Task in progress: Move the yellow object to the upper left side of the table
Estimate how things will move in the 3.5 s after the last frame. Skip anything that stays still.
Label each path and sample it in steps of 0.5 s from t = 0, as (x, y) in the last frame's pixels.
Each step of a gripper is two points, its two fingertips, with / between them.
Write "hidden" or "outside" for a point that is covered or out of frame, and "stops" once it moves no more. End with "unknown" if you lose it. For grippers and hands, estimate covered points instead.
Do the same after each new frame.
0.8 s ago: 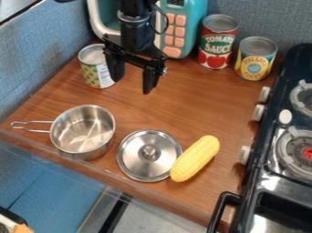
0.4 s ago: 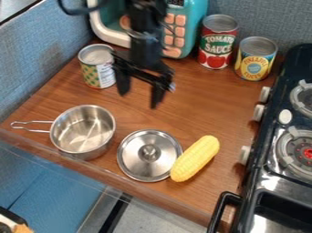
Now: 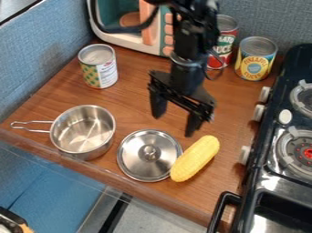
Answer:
yellow corn cob: (195, 159) (194, 158) (193, 158) (191, 157) (179, 104) (165, 76) (156, 82) (155, 83)
round steel lid: (150, 156) (152, 155) (154, 154) (155, 152) stops
black robot gripper: (157, 117)/(189, 136) (164, 134)/(193, 149) (170, 150)/(197, 163) (175, 162)/(200, 174) (165, 109)/(188, 118) (152, 81)/(173, 89) (144, 88)/(163, 93) (139, 73)/(166, 83)

